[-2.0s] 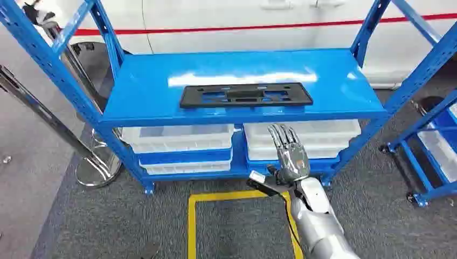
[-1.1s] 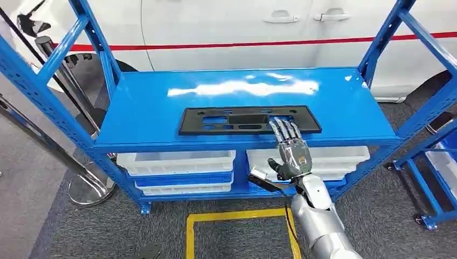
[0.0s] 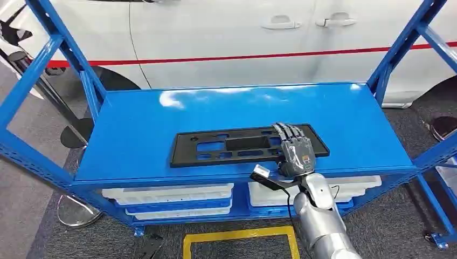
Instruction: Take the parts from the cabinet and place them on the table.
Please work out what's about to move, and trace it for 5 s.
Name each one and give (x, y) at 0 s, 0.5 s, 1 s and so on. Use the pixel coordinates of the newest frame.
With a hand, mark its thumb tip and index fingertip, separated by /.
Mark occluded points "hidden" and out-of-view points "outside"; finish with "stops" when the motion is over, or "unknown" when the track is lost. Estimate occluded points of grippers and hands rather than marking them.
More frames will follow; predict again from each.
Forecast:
black plastic license plate holder: (249, 145) (251, 134) (250, 125) (222, 97) (206, 94) (193, 96) (180, 97) (168, 98) (165, 99) (164, 101) (164, 103)
right robot hand: (277, 157)/(274, 125) (283, 147)/(279, 132) (284, 145)/(276, 129) (278, 119)/(268, 99) (276, 115)/(265, 93) (275, 116)/(262, 93) (267, 116)/(253, 91) (257, 115)/(242, 89) (254, 114)/(239, 89) (250, 115)/(234, 90) (248, 115)/(232, 90)

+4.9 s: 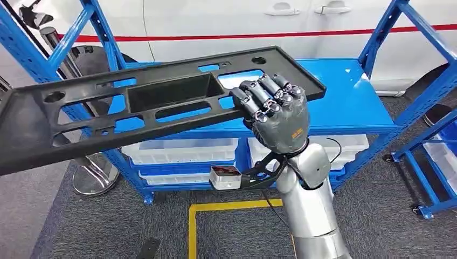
black plastic license plate holder: (164, 104) (164, 102) (164, 100) (163, 98) (163, 99) (164, 96) (164, 95) (163, 93) (161, 94) (163, 102) (165, 105)
right robot hand: (248, 115)/(232, 91) (248, 114)/(232, 89) (248, 113)/(232, 87) (248, 112)/(231, 85) (250, 113)/(233, 87) (251, 112)/(235, 85) (252, 112)/(235, 84) (251, 109)/(235, 82) (249, 109)/(233, 82) (248, 114)/(233, 89) (250, 117)/(235, 93)

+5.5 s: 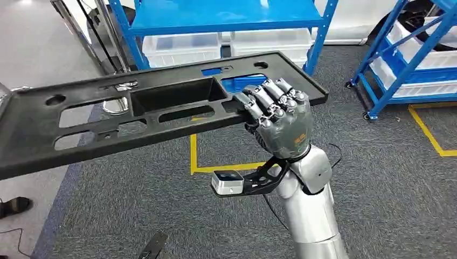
black plastic license plate holder: (166, 108) (165, 104) (169, 100) (173, 105) (174, 108) (175, 110) (174, 113) stops
right robot hand: (251, 120)/(236, 96) (251, 119)/(236, 94) (255, 117)/(239, 91) (255, 119)/(239, 94) (255, 122)/(238, 98) (255, 123)/(238, 100) (255, 124)/(239, 101) (255, 125)/(240, 101) stops

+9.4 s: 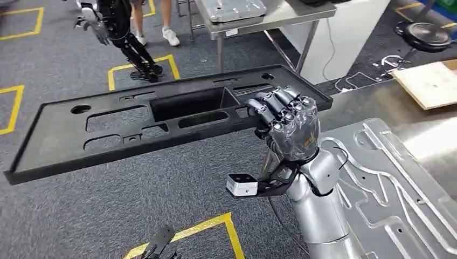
black plastic license plate holder: (179, 113) (179, 114) (180, 114) (182, 113) (182, 112) (182, 114) (183, 114) (186, 112) (190, 105) (202, 88) (233, 63)
right robot hand: (261, 126)/(248, 102) (261, 127)/(248, 103) (261, 127)/(248, 104) (262, 127)/(250, 104) (262, 127)/(248, 103) (261, 128)/(248, 104) (262, 128)/(248, 104) (264, 126)/(252, 102) (268, 122)/(258, 97) (279, 112)/(271, 89) (296, 100)/(293, 78)

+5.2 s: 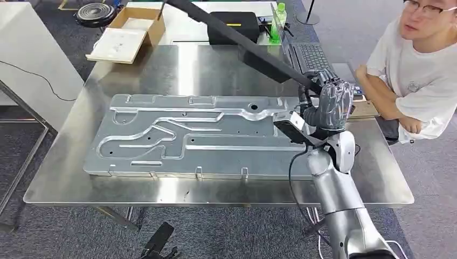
black plastic license plate holder: (250, 52) (271, 68) (261, 90) (255, 110) (251, 127) (253, 126) (241, 129) (248, 129) (246, 130) (279, 135) (306, 146)
right robot hand: (304, 95)/(305, 74) (313, 102)/(316, 86) (309, 110)/(312, 90) (308, 117)/(315, 87) (309, 128)/(323, 89) (310, 129)/(334, 91) (297, 126)/(313, 80) (267, 123)/(289, 77) (247, 141)/(272, 80) (248, 146)/(271, 77) (249, 144)/(272, 75)

